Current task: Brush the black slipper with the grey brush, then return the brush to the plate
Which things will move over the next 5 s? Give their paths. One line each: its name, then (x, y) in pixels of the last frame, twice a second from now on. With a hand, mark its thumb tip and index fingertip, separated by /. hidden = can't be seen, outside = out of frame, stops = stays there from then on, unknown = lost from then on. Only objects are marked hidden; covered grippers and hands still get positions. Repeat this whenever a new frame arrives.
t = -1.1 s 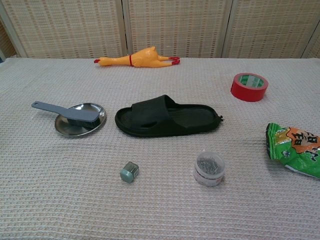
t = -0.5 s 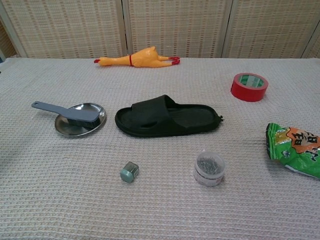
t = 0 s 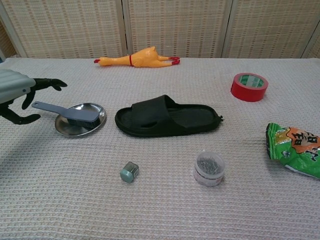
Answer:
grey brush: (70, 114) (70, 114) (69, 115) (67, 116) (65, 112) (70, 94) (82, 82) (103, 88) (118, 95) (119, 102) (122, 111)
black slipper: (167, 118) (167, 118) (167, 118) (167, 118) (167, 118) (167, 118) (165, 117) (161, 118) (162, 119) (163, 119) (165, 119)
left robot hand: (39, 116)/(61, 90) (61, 122)/(79, 100) (69, 124)/(82, 106) (69, 123)/(76, 109) (69, 118)/(75, 104) (74, 99)/(80, 86) (88, 88)/(92, 74) (109, 94)/(112, 80) (121, 102)/(124, 88) (120, 109)/(124, 94) (122, 121)/(127, 103)
right robot hand: outside outside outside outside outside (269, 104)/(236, 83) (239, 126)/(209, 109) (228, 134)/(199, 119) (230, 132)/(200, 119) (234, 130)/(202, 118) (236, 129)/(203, 114)

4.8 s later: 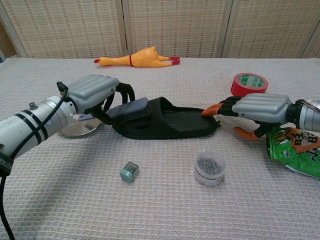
grey brush: (120, 112) (126, 109) (120, 107) (134, 106) (137, 107) (133, 111) (134, 110) (122, 102) (89, 98) (77, 110) (72, 114)
black slipper: (165, 119) (166, 119) (168, 118) (170, 118) (172, 119) stops
left robot hand: (119, 119)/(125, 104) (126, 123)/(131, 101) (121, 119)/(125, 100) (130, 120)/(139, 97) (134, 122)/(141, 98) (132, 125)/(139, 102) (132, 125)/(139, 101) (124, 112)/(127, 94) (93, 107)/(94, 90) (79, 119)/(82, 102) (76, 122)/(87, 97)
right robot hand: (235, 128)/(202, 114) (238, 130)/(205, 114) (238, 129)/(206, 113) (239, 131)/(207, 115) (242, 127)/(209, 111) (242, 126)/(209, 109) (243, 124)/(210, 108) (243, 121)/(211, 104) (256, 123)/(218, 81) (274, 88)/(238, 33) (283, 74)/(249, 15)

